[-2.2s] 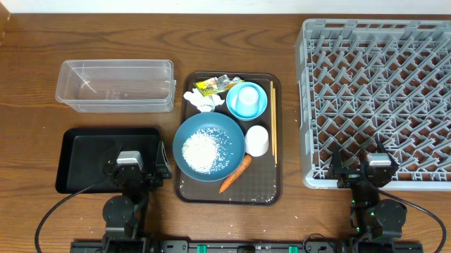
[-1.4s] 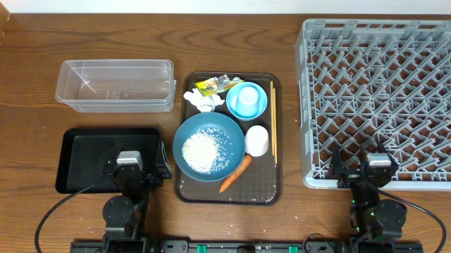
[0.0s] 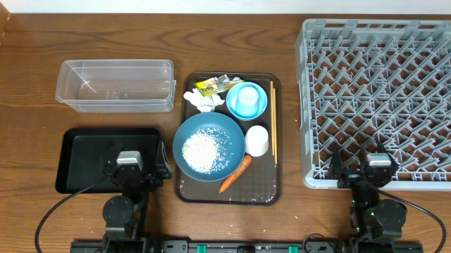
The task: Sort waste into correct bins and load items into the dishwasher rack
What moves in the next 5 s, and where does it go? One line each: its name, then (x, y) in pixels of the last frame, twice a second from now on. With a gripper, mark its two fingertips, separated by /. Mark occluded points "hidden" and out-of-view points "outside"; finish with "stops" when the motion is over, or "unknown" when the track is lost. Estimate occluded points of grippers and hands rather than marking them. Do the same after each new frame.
left gripper: (114, 143)/(161, 141) (143, 150)/(175, 153) (172, 158)/(189, 165) (196, 163)/(202, 177) (217, 160)/(222, 180) (235, 160)/(245, 177) (234, 164)/(247, 180) (231, 164)/(243, 179) (230, 164)/(240, 178) (230, 164)/(240, 175) (231, 161)/(238, 169)

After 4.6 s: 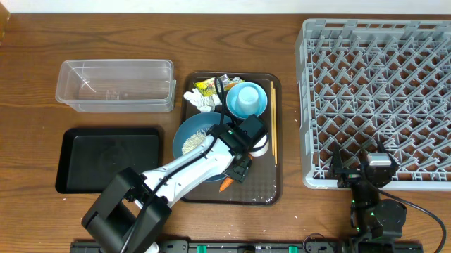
dark blue plate: (209, 146) (209, 140) (209, 140) (207, 139) (206, 139) (202, 141) (196, 145) (187, 143) (169, 137) (139, 137) (135, 131)
white rice: (202, 150) (201, 143) (201, 143) (200, 143) (198, 143) (195, 147) (189, 152) hidden hidden (142, 154) (136, 150)
orange carrot: (236, 173) (236, 173) (236, 173) (235, 173) (234, 173) (231, 174) (228, 175) stops
yellow snack wrapper: (218, 84) (218, 83) (218, 83) (216, 82) (215, 81) (212, 80) (208, 80) stops
crumpled white napkin: (204, 100) (202, 96) (202, 96) (201, 96) (200, 95) (198, 96) stops
left gripper: (230, 163)/(240, 174) (231, 160)/(237, 167) (231, 160)/(237, 167) (230, 160)/(237, 167) (229, 160)/(236, 167) (227, 160)/(233, 167) (224, 161)/(230, 168) (217, 155)/(223, 161) (200, 143)/(207, 149) (165, 127)/(171, 131) (153, 121)/(158, 121)

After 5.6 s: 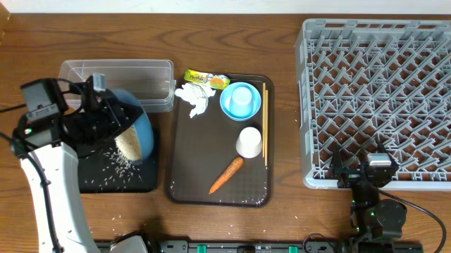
dark blue plate: (130, 125) (127, 126) (120, 134) (107, 136) (108, 137) (108, 136) (110, 136) (122, 141) (141, 139) (185, 148) (191, 145)
white rice: (128, 145) (124, 156) (122, 164) stops
left gripper: (138, 114)/(143, 109) (127, 114)/(131, 109) (111, 119)/(115, 113) (94, 124)/(98, 118) (93, 126)/(97, 119) (91, 124)/(95, 118) (92, 125)/(96, 119) (113, 131)/(117, 124) (152, 141)/(157, 134) (204, 151)/(209, 145) (216, 145)/(222, 144)

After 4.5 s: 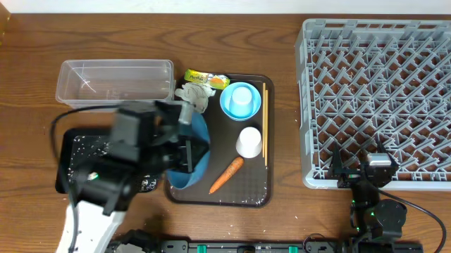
dark blue plate: (185, 148) (191, 145) (197, 144) (202, 146) (201, 145) stops
left gripper: (204, 151)/(209, 145) (216, 145)/(222, 144) (225, 143)/(231, 145) (225, 146)/(234, 148) (235, 146)/(244, 158) (241, 153)/(250, 170) (240, 170)/(251, 187) (239, 178)/(251, 196) stops

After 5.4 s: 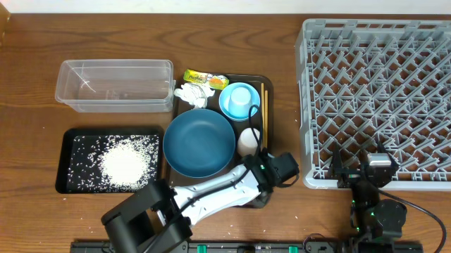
orange carrot: hidden hidden hidden hidden hidden (237, 188) (237, 190) (233, 183) (213, 160) (144, 134) (113, 153)
left gripper: (238, 181)/(254, 200) (237, 181)/(252, 200) (236, 180)/(250, 197) (234, 179)/(249, 195) (233, 179)/(248, 195) (234, 182)/(247, 193) (233, 184)/(245, 193) (228, 179)/(241, 185) (207, 160)/(221, 162) (139, 137)/(151, 130) (106, 155)/(116, 146)

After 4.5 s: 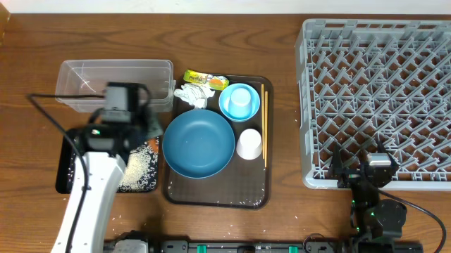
orange carrot: (144, 134) (113, 153) (111, 157) (115, 163) stops
left gripper: (139, 137)/(151, 130) (106, 155)/(116, 146) (105, 159)/(114, 150) (101, 163)/(119, 147) (99, 160)/(121, 141) (98, 148)/(116, 130) stops
right gripper: (335, 144)/(379, 143) (335, 144)/(379, 143) (335, 144)/(379, 143) (335, 144)/(379, 143) (335, 144)/(379, 143) (335, 144)/(379, 143) (335, 144)/(379, 143) (335, 144)/(379, 143) (332, 146)/(375, 143) (314, 154)/(353, 143) (304, 171)/(320, 147)

